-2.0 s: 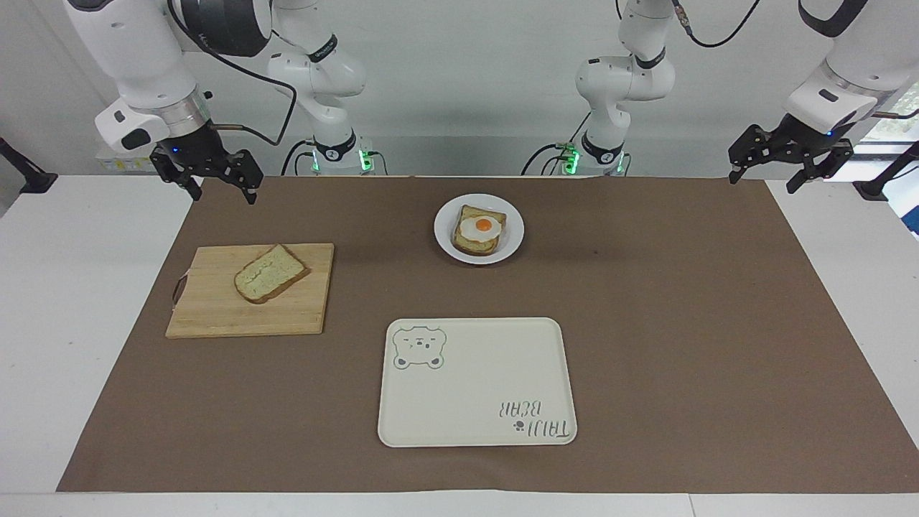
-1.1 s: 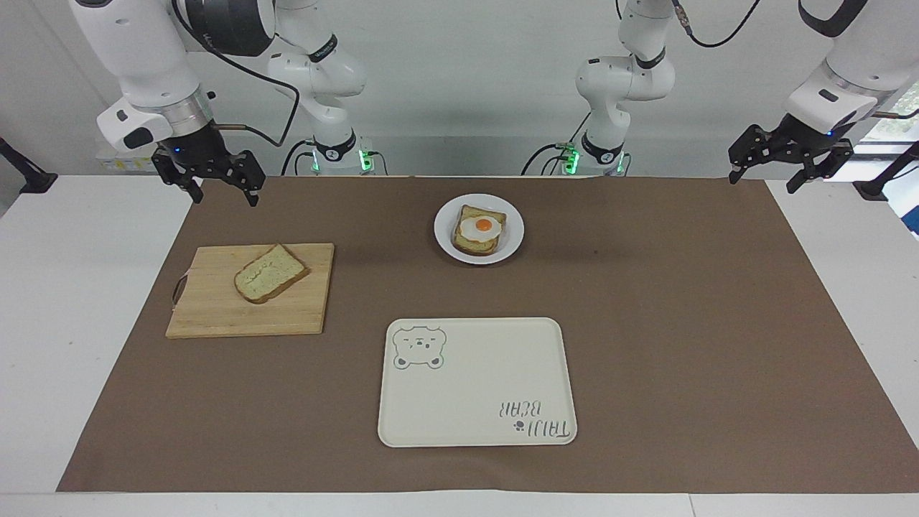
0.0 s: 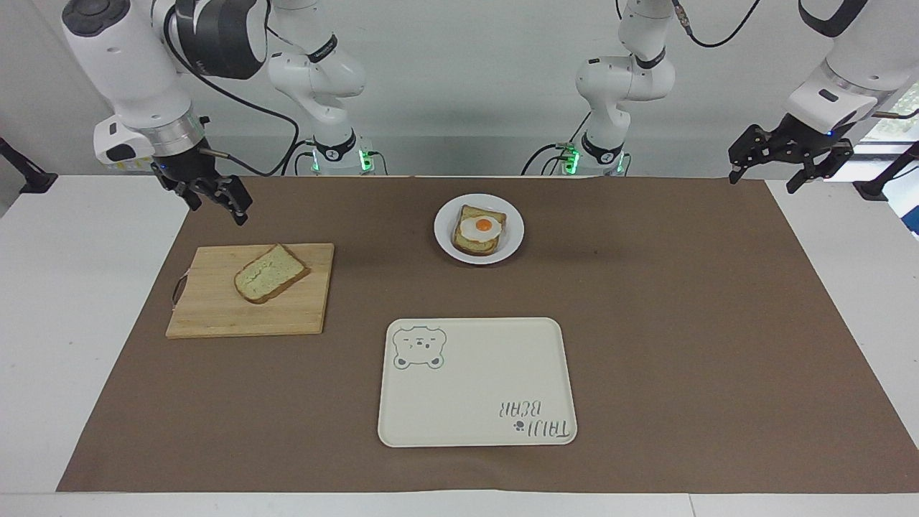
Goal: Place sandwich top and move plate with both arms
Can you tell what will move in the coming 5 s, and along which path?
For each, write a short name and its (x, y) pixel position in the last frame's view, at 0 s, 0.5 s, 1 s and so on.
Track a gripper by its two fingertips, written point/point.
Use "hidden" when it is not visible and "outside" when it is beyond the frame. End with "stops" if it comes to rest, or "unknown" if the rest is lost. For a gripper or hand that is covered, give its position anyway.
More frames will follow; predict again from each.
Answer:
plain bread slice: (270, 273) (270, 273) (270, 273) (270, 273) (270, 273) (270, 273) (276, 276) (336, 266) (401, 242) (451, 219) (482, 224)
robot's right gripper: (196, 208)/(239, 222) (196, 233)/(231, 248) (213, 252)/(244, 267) (228, 263)/(255, 276) (234, 268)/(253, 278) (243, 275)/(249, 278) (253, 276)/(257, 278) (319, 271)/(323, 271) (405, 239)/(410, 238) (445, 226)/(450, 225) (458, 236)/(467, 236)

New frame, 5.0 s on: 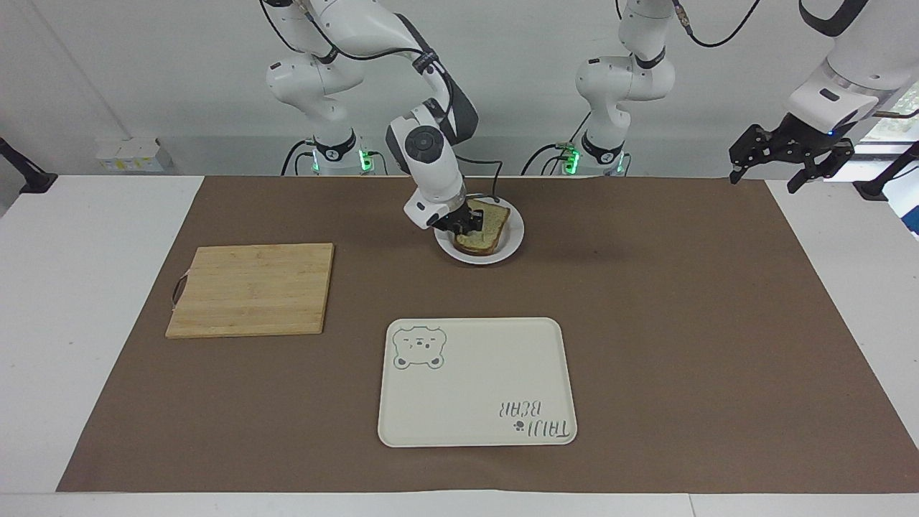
robot's left gripper: (736, 180)/(790, 188) (736, 180)/(790, 188) (726, 176)/(779, 186) (668, 176)/(709, 194) (600, 198)/(630, 219) (559, 212)/(581, 236) (533, 220)/(549, 240) (514, 231)/(523, 241) (511, 234)/(512, 236) (509, 237)/(510, 238) (523, 243)/(523, 245)
robot's right gripper: (458, 236)/(466, 236) (433, 228)/(469, 227) (385, 235)/(427, 231) (267, 235)/(317, 230) (224, 194)/(277, 195) (213, 189)/(265, 191) stops

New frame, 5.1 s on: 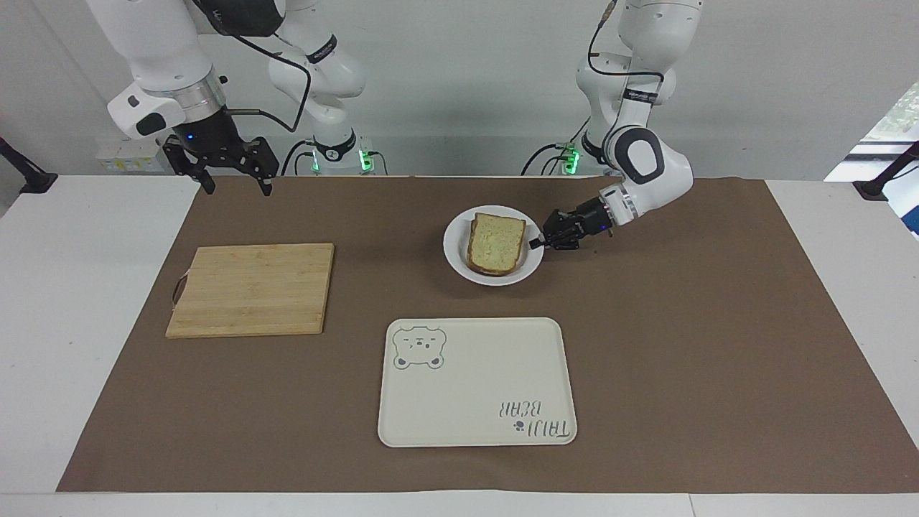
plain bread slice: (497, 243) (508, 295) (478, 341) (475, 360) stops
white round plate: (494, 246) (503, 297) (475, 341) (472, 360) stops
toast with fried egg: (494, 247) (505, 300) (477, 344) (473, 362) stops
robot's left gripper: (530, 247)/(530, 248) (546, 288)/(546, 289) (520, 327)/(521, 328) (513, 351)/(513, 351) (515, 353)/(530, 357) (545, 341)/(568, 349) (564, 345)/(595, 355) (574, 340)/(608, 354) (639, 304)/(684, 318) (721, 229)/(776, 238) (742, 195)/(799, 203)

